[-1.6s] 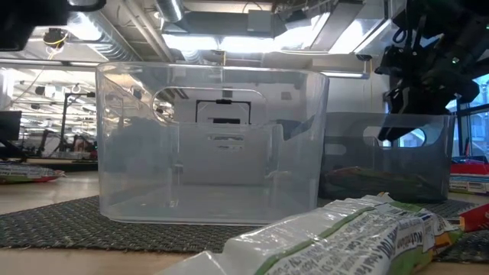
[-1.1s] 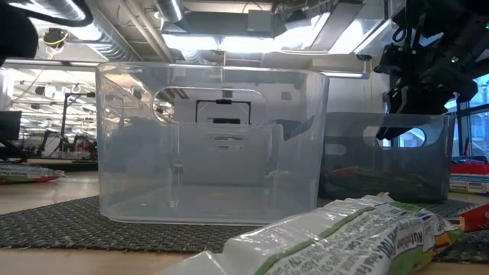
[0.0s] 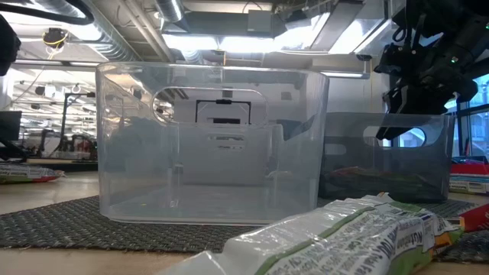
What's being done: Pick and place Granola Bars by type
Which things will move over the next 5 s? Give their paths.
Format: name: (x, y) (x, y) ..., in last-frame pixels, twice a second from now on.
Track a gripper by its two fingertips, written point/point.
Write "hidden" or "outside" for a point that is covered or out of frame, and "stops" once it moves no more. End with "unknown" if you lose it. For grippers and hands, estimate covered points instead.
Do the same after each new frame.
purple oatmeal raisin bar: hidden hidden hidden (62, 32) (172, 76) (196, 106) (201, 108) (244, 173) (251, 178) (257, 183) (261, 186)
robot's left gripper: outside outside outside (88, 68)/(104, 59) (213, 87)/(226, 78) (212, 130)/(226, 124) (217, 128)/(231, 121) (216, 129)/(235, 118) (226, 69)/(238, 61) (228, 59)/(233, 58) (198, 63)/(201, 55)
robot's right gripper: (385, 138)/(377, 139) (385, 138)/(377, 139) (384, 137)/(377, 138) (383, 137)/(375, 137) (382, 136)/(373, 136) (382, 136)/(373, 136) (382, 136)/(373, 136) (381, 135)/(374, 136) (371, 107)/(366, 111) (375, 87)/(379, 92) (375, 105)/(379, 107)

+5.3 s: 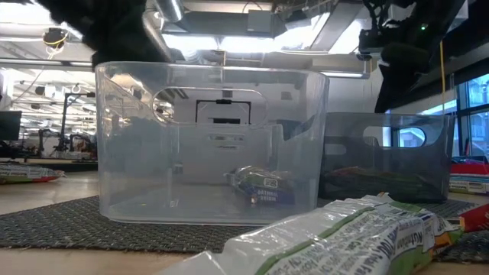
robot's left gripper: (163, 81)/(168, 72) (154, 96)/(159, 90) stops
robot's right gripper: (377, 114)/(379, 114) (389, 118)/(391, 118) (384, 117)/(384, 115) (364, 104)/(357, 105) (353, 106)/(348, 102) (338, 103)/(334, 102) (309, 110)/(307, 109) (296, 151)/(292, 151) (299, 167)/(293, 166) (298, 167)/(290, 166) (299, 185)/(291, 183)

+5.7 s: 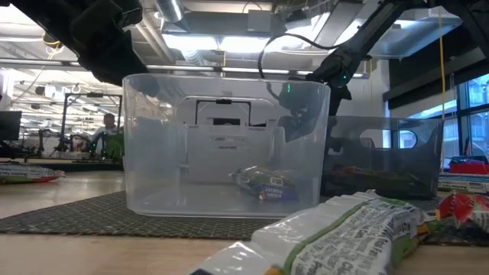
orange granola bar: hidden hidden (277, 115) (265, 117) (250, 119) (234, 121) (230, 129) (228, 137) stops
robot's left gripper: (157, 94)/(159, 91) (157, 94)/(159, 91) (157, 94)/(159, 91) (157, 94)/(159, 90) (158, 93)/(160, 90) (158, 93)/(160, 90) (158, 93)/(160, 90) (158, 93)/(160, 90) (154, 96)/(154, 91) (155, 96)/(155, 88) (141, 108)/(136, 91)
robot's right gripper: (299, 181)/(296, 180) (300, 179)/(298, 178) (282, 128)/(283, 129) (246, 109)/(248, 112) (240, 128)/(243, 130) (237, 126)/(240, 129) (234, 137)/(237, 139) (261, 110)/(262, 114) (344, 83)/(338, 91) (359, 73)/(351, 81) (360, 75)/(351, 83)

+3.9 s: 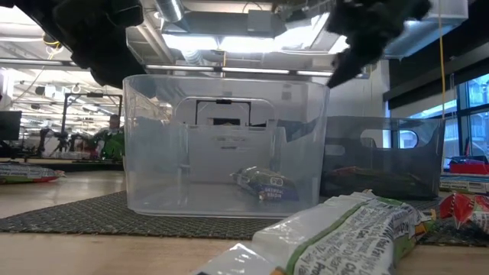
green and red granola bar: (26, 173) (26, 173) (26, 173) (26, 173) (26, 173) (26, 173) (26, 173) (29, 174) (39, 167) (110, 121) (210, 40)
robot's left gripper: (154, 96)/(154, 91) (156, 95)/(155, 89) (147, 103)/(141, 87) (78, 150)/(94, 142) (32, 161)/(57, 161) (5, 181)/(33, 187) (7, 181)/(34, 187) (9, 183)/(31, 187) (25, 182)/(33, 184) (108, 139)/(114, 138) (230, 32)/(235, 27)
robot's right gripper: (333, 80)/(327, 88) (358, 71)/(350, 80) (360, 75)/(351, 83) (360, 75)/(351, 82) (360, 75)/(351, 82) (356, 88)/(348, 94) (352, 91)/(346, 96) (352, 91)/(346, 96) (352, 91)/(346, 96) (351, 89)/(345, 94) (352, 53)/(339, 64)

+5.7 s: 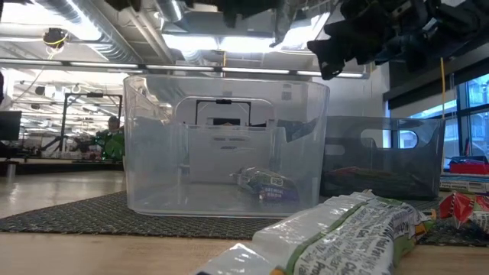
green and red granola bar: (284, 15) (297, 15) (296, 15) (296, 16) (296, 16) (297, 16) (306, 23) (322, 58) (343, 102) (351, 112) (354, 126)
robot's left gripper: outside outside outside outside outside (304, 1)/outside (301, 5)/outside (278, 13)/(292, 10) stops
robot's right gripper: (324, 28)/(307, 44) (313, 18)/(293, 39) (311, 1)/(293, 22) (289, 15)/(276, 34) (280, 18)/(272, 30) (278, 22)/(273, 30) (282, 26)/(277, 35) (316, 67)/(311, 78) (350, 126)/(351, 136) (362, 136)/(362, 145) (362, 136)/(362, 145)

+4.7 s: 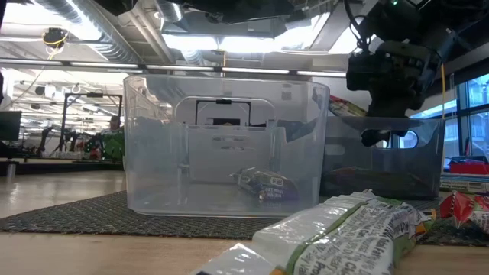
green and red granola bar: (352, 113) (355, 135) (358, 157) stops
blue and white granola bar: (468, 184) (468, 184) (468, 184) (468, 184) (468, 184) (468, 184) (463, 180) (434, 147) (371, 71) (324, 19) (312, 10)
robot's left gripper: (278, 14)/(292, 11) (278, 14)/(292, 11) (278, 14)/(292, 11) (278, 14)/(292, 11) (278, 14)/(292, 11) (278, 13)/(292, 11) (278, 14)/(292, 11) (279, 14)/(292, 12) (279, 14)/(292, 12) (278, 16)/(294, 10) (297, 7)/outside
robot's right gripper: (362, 136)/(362, 145) (362, 136)/(362, 145) (374, 110)/(372, 131) (419, 139)/(426, 145) (444, 173)/(452, 175) (456, 191)/(463, 192) (458, 191)/(461, 191) (430, 156)/(431, 157) (340, 66)/(341, 68) outside outside

